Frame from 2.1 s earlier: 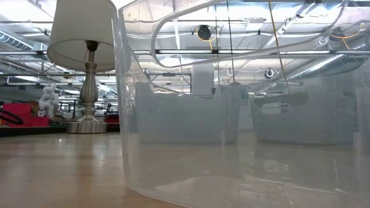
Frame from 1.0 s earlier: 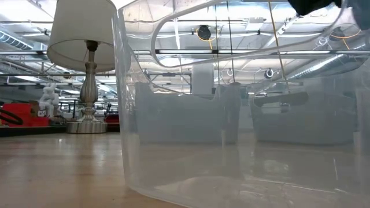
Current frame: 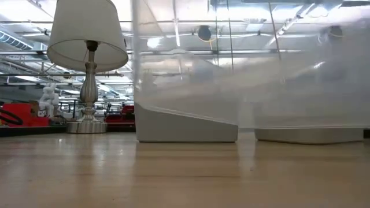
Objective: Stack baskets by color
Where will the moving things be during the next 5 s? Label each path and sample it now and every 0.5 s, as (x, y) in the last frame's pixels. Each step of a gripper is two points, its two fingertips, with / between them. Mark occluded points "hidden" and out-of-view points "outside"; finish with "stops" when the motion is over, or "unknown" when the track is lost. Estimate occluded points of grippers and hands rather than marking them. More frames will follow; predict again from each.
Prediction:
clear plastic basket: (257, 53) (256, 38) (255, 23) (255, 11) (256, 15) (254, 17) (237, 9) (218, 10) (210, 13) (211, 16) (213, 16)
robot's left gripper: outside outside outside outside outside outside/(193, 1) (195, 0)/(195, 0) outside (193, 9)/(193, 9) (193, 9)/(193, 9) (197, 8)/(197, 9)
robot's right gripper: outside outside outside outside outside outside outside outside outside outside (243, 8)/(239, 7)

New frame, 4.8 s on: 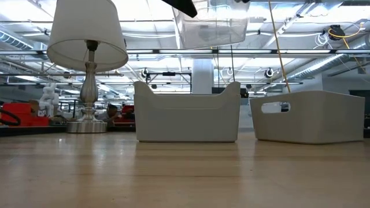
clear plastic basket: (212, 16) (216, 15) (218, 31) (231, 37) (240, 45) (244, 58) (248, 80) (249, 92) (252, 102) (255, 112) (255, 112)
robot's left gripper: (194, 11)/(194, 11) (203, 1)/(203, 2) outside (155, 9)/(158, 12) (170, 31)/(172, 32) (170, 29)/(172, 29) stops
robot's right gripper: (246, 3)/(240, 4) (241, 9)/(241, 9) (244, 24)/(243, 24) (255, 29)/(255, 29) (259, 38)/(259, 38) (265, 49)/(265, 49) (268, 67)/(268, 67) (271, 73)/(271, 73) (272, 73)/(272, 73) (275, 86)/(274, 86) (276, 86)/(274, 86)

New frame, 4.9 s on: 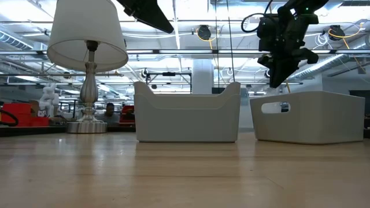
gray plastic basket: (308, 117) (308, 117) (308, 117) (308, 117) (308, 117) (308, 117) (309, 117) (327, 99) (318, 35) (292, 19) (266, 14)
robot's left gripper: (171, 29)/(172, 29) (171, 29)/(172, 29) (171, 29)/(172, 29) (171, 28)/(173, 28) (172, 28)/(173, 27) (172, 28)/(173, 27) (172, 28)/(173, 27) (172, 28)/(173, 27) (178, 19)/(180, 17) (179, 8)/(182, 3) outside
robot's right gripper: (276, 86)/(274, 86) (275, 83)/(273, 83) (260, 43)/(257, 46) (270, 39)/(267, 45) (306, 52)/(295, 61) (314, 86)/(303, 88) (316, 89)/(315, 90) (336, 55)/(336, 55) outside outside outside

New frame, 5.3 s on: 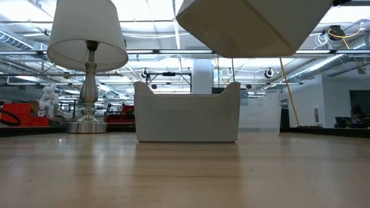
gray plastic basket: (256, 10) (253, 14) (252, 16) (251, 16) (247, 17) (229, 15) (200, 21) (188, 31) (190, 37) (192, 48) (193, 60)
robot's left gripper: outside outside outside outside outside outside (174, 10)/(174, 10) (172, 16)/(172, 16) (183, 14)/(183, 14) (181, 55)/(181, 55) (181, 56)/(181, 56)

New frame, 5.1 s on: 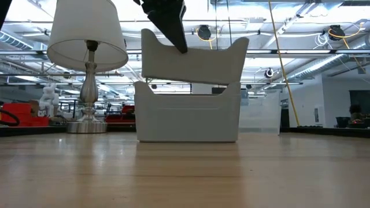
gray plastic basket: (194, 62) (196, 69) (190, 91) (187, 95) (185, 100) (184, 103) stops
robot's left gripper: (184, 52)/(184, 52) (187, 54)/(187, 54) (181, 71)/(181, 71) (179, 75)/(179, 75) (173, 71)/(172, 71) outside outside outside outside outside outside

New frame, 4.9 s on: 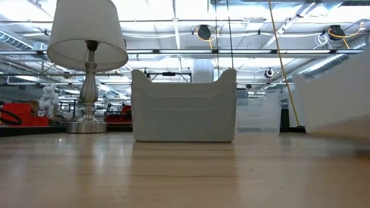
white plastic basket: (350, 98) (338, 20) (324, 4) (305, 3) (275, 6) (236, 7) (195, 8) (153, 9) (52, 7) (9, 7) (6, 6)

